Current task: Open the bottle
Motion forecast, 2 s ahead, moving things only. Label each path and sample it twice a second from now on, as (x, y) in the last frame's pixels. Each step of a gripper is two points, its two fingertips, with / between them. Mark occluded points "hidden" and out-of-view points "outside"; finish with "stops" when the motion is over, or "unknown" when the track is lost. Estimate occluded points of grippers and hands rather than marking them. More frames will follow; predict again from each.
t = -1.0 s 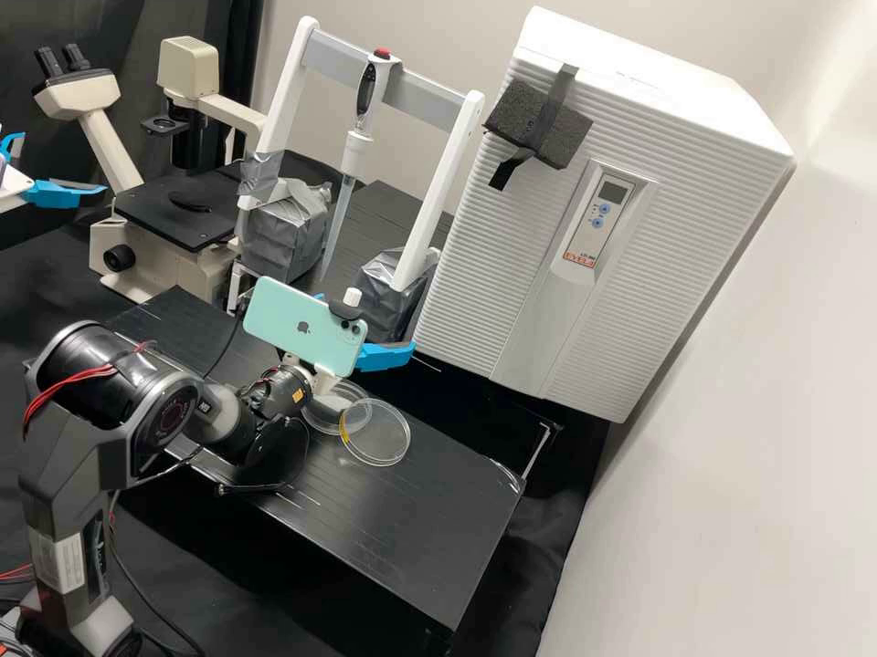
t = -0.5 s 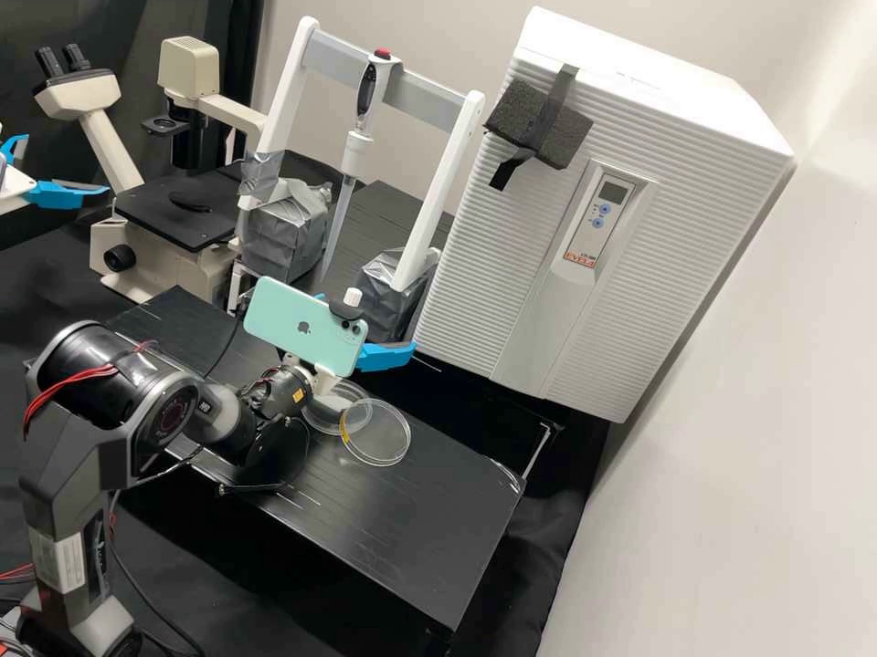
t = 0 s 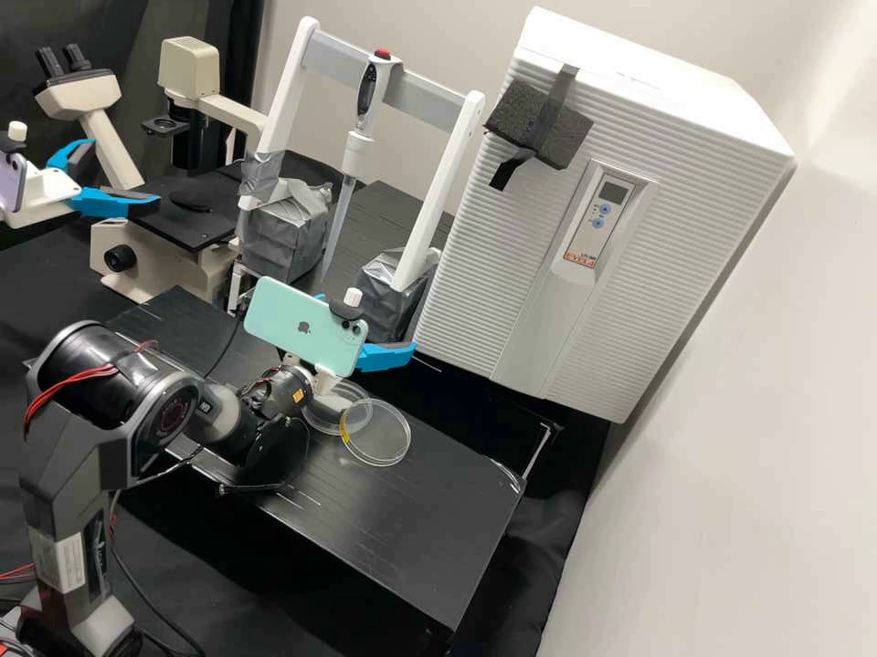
robot's left gripper: (148, 205)/(76, 146) (175, 265)/(133, 189) (147, 291)/(109, 214) (138, 300)/(100, 227) (138, 296)/(99, 237)

